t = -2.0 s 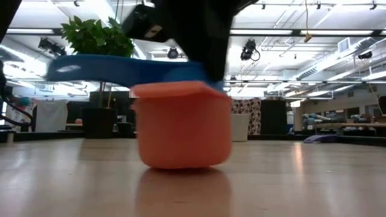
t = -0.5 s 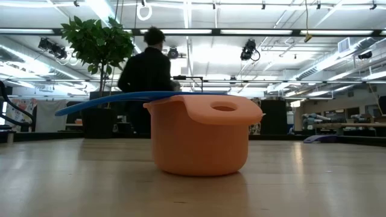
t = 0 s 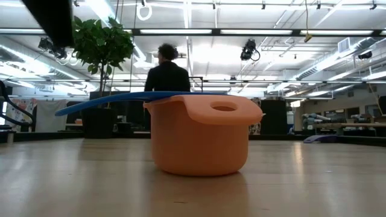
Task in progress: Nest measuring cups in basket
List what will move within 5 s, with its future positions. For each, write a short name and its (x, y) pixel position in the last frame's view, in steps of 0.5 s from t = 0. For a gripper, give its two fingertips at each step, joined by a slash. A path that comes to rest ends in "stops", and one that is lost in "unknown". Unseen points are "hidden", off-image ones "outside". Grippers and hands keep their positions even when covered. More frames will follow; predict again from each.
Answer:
blue measuring cup: (178, 121) (178, 121) (178, 120) (179, 120) (178, 118) (178, 118) (185, 118) (196, 118) (196, 118) (198, 118) (201, 121)
robot's left gripper: (74, 56)/(74, 56) (88, 113)/(88, 113) (96, 130)/(96, 130) (123, 124)/(123, 124) (124, 125)/(124, 125) (129, 124)/(129, 124) (147, 125)/(147, 125) (175, 118)/(175, 118) (183, 114)/(183, 114) (180, 112)/(180, 112) (143, 44)/(143, 44)
robot's right gripper: outside outside (303, 65)/(303, 65) (263, 79)/(263, 79) (286, 76)/(286, 76) (305, 107)/(305, 107) (296, 117)/(296, 117) (269, 107)/(269, 107) (249, 103)/(249, 103) (251, 107)/(251, 107) (242, 49)/(242, 49)

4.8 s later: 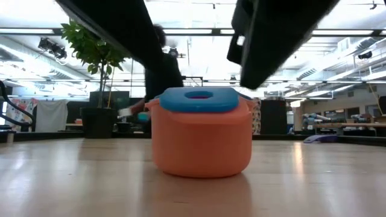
robot's left gripper: (165, 65)/(165, 65) (83, 19)/(83, 19) outside outside outside outside outside outside outside outside outside
robot's right gripper: (246, 79)/(246, 79) (247, 25)/(247, 26) outside outside outside outside outside outside outside outside outside

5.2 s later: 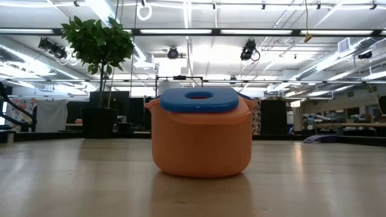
orange measuring cup: (201, 136) (201, 136) (201, 136) (201, 136) (201, 136) (201, 136) (201, 136) (201, 136) (201, 136) (205, 134) (222, 124)
blue measuring cup: (201, 121) (201, 121) (201, 121) (201, 121) (201, 121) (201, 121) (201, 121) (201, 121) (201, 121) (205, 118) (221, 107)
red measuring cup: hidden hidden hidden hidden hidden (271, 1) (239, 6) (213, 28) (205, 43) (204, 51) (223, 62)
robot's right gripper: outside outside outside outside outside outside/(273, 1) (204, 8)/(203, 9) (200, 56)/(199, 56) (173, 67)/(171, 67) (179, 80)/(178, 81) (194, 108)/(192, 108)

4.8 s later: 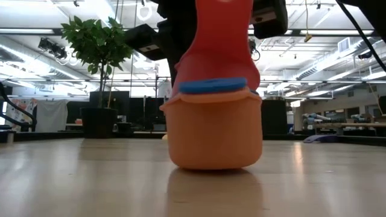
orange measuring cup: (213, 130) (234, 115) (238, 135) stops
blue measuring cup: (214, 113) (232, 98) (241, 124) stops
red measuring cup: (218, 61) (230, 63) (243, 115) stops
robot's right gripper: (189, 104)/(187, 105) (207, 113)/(202, 113) (222, 116)/(204, 117) (209, 65)/(193, 66) outside outside outside outside outside outside outside

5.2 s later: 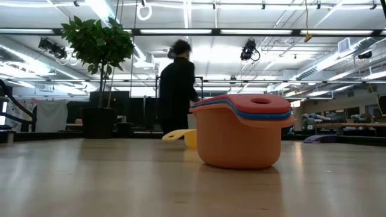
teal measuring cup: hidden hidden hidden (5, 43) (101, 13) (186, 21) (213, 48) (228, 76) (243, 105) (246, 110) (246, 110)
robot's left gripper: outside outside outside outside outside (179, 3)/(177, 3) (217, 33)/(215, 33) (216, 84)/(214, 85) (227, 89)/(213, 90) (207, 37)/(197, 36) (172, 9)/(172, 2)

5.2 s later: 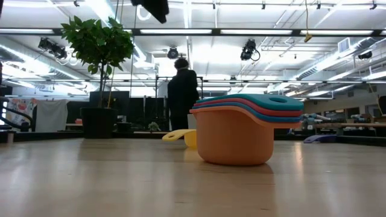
yellow measuring cup: (191, 138) (191, 138) (191, 138) (191, 138) (191, 138) (191, 138) (192, 138) (192, 138) (194, 131) (197, 90) (206, 42)
robot's left gripper: (166, 26)/(169, 20) (174, 51)/(181, 46) (185, 92)/(192, 89) (192, 108)/(199, 106) (198, 118)/(205, 116) (189, 128)/(195, 128) (193, 134)/(199, 134) (194, 138)/(196, 138) (192, 135)/(193, 135) (189, 93)/(190, 93) (199, 49)/(201, 49)

